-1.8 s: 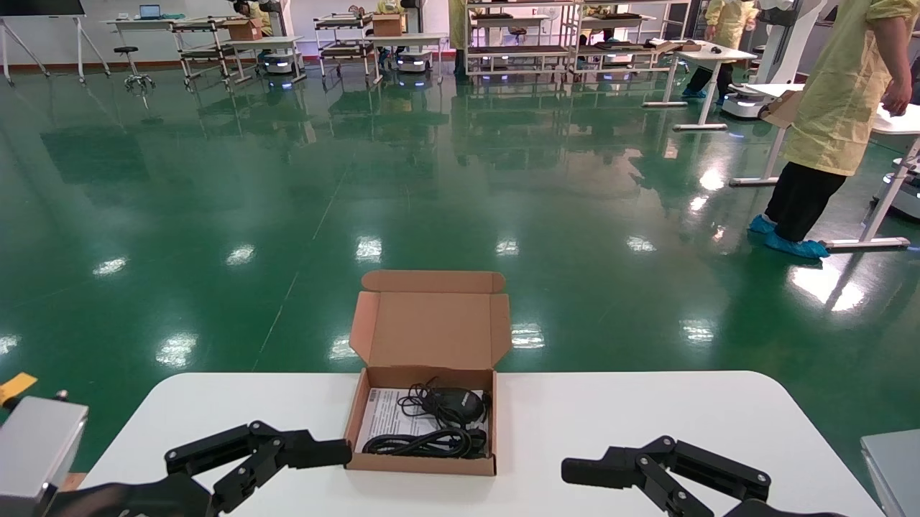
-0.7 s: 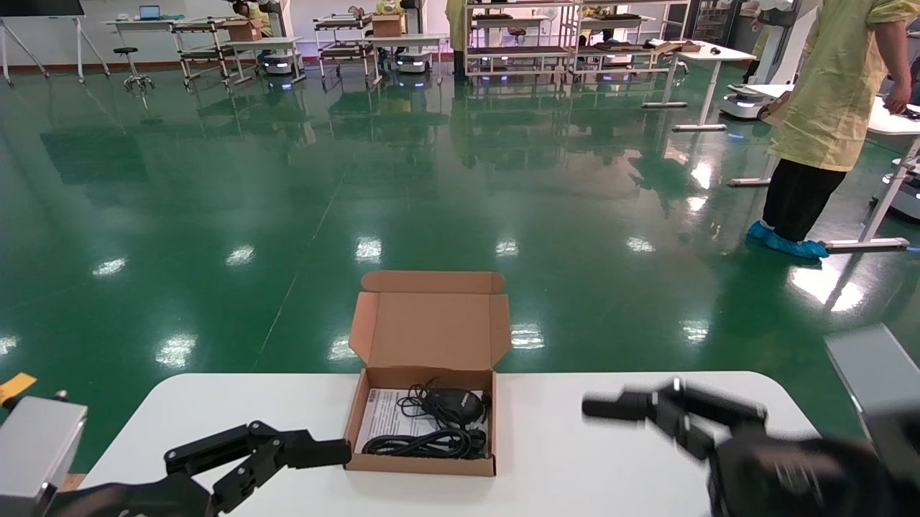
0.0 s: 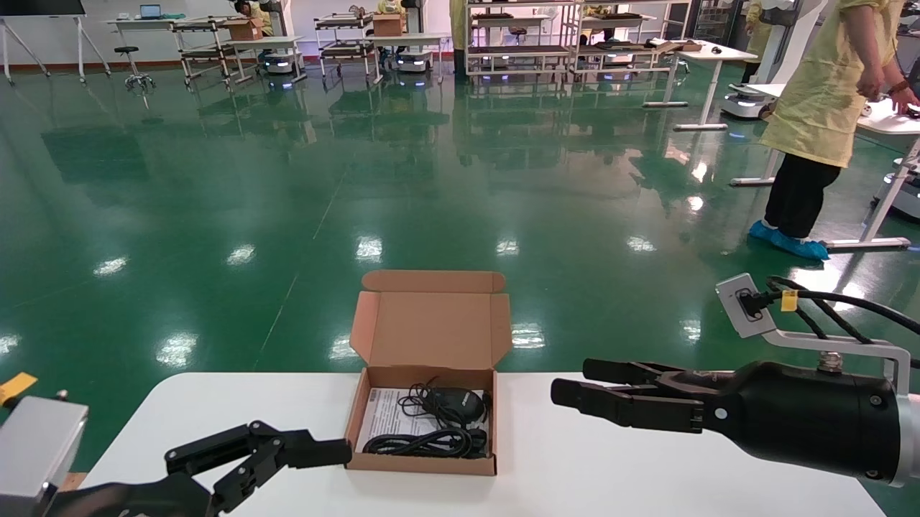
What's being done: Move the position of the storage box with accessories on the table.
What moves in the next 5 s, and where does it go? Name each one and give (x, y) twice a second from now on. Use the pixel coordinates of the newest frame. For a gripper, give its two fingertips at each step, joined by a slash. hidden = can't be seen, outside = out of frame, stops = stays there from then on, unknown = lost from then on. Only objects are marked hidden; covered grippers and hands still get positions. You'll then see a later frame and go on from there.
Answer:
robot's right gripper: (568, 403)/(590, 381) (577, 387)/(607, 372) (527, 362)/(567, 357) (502, 386)/(544, 383) (486, 418)/(529, 416) (497, 408)/(539, 407) (496, 419)/(539, 417) (478, 440)/(522, 437) (484, 446)/(528, 443) (487, 445)/(526, 443) (494, 448)/(519, 446)

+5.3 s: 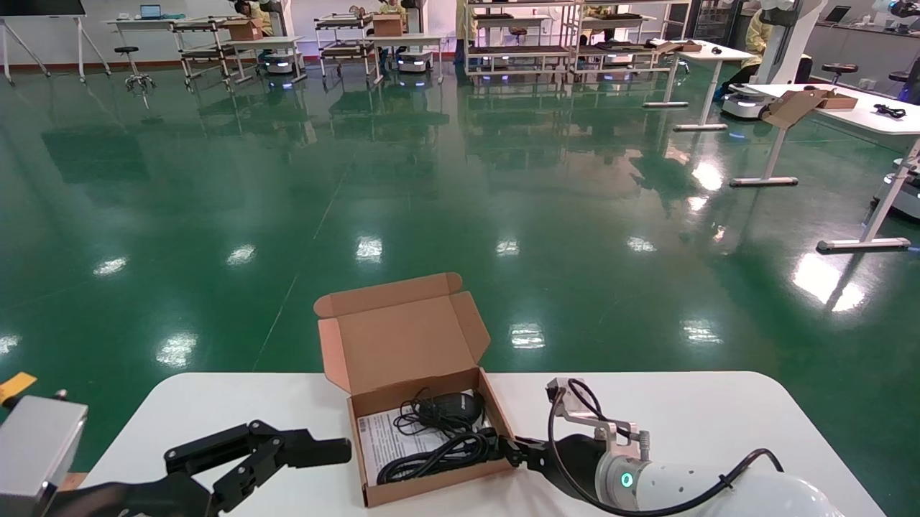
open cardboard box with accessories: (415, 389) (413, 393) (435, 364) (506, 326) (640, 315) (730, 351) (760, 409) (756, 439) (763, 437) (760, 428) (756, 420)
robot's right gripper: (501, 453)/(515, 452) (515, 455)/(519, 454) (539, 418)/(542, 417) (620, 376)/(622, 376) (754, 374)/(757, 374) (861, 424)/(864, 424) (902, 496)/(906, 496) outside outside (894, 497)/(898, 497) (890, 495)/(894, 495)

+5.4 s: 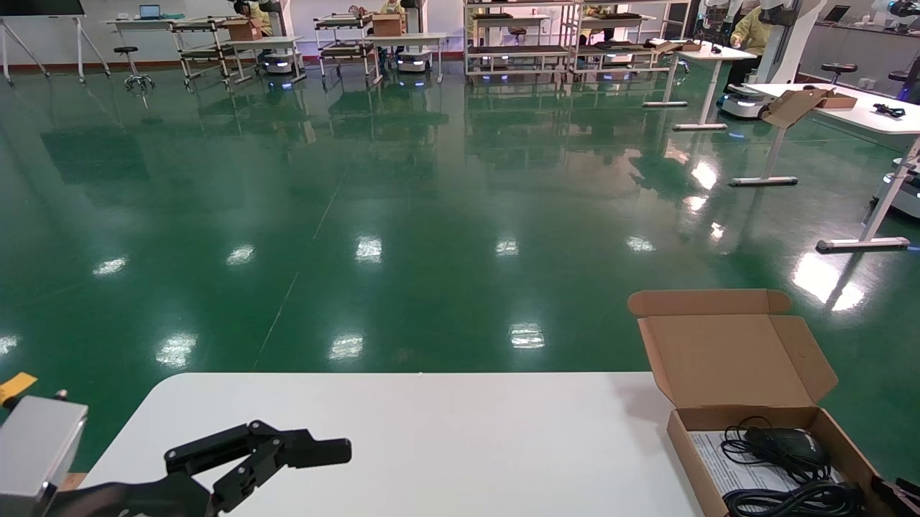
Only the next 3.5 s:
robot's right gripper: (887, 487)/(898, 488) (854, 437)/(885, 440) (811, 371)/(851, 378) (799, 359)/(839, 367) (738, 345)/(770, 339) (676, 365)/(700, 335) (622, 453)/(636, 380) outside/(583, 497)

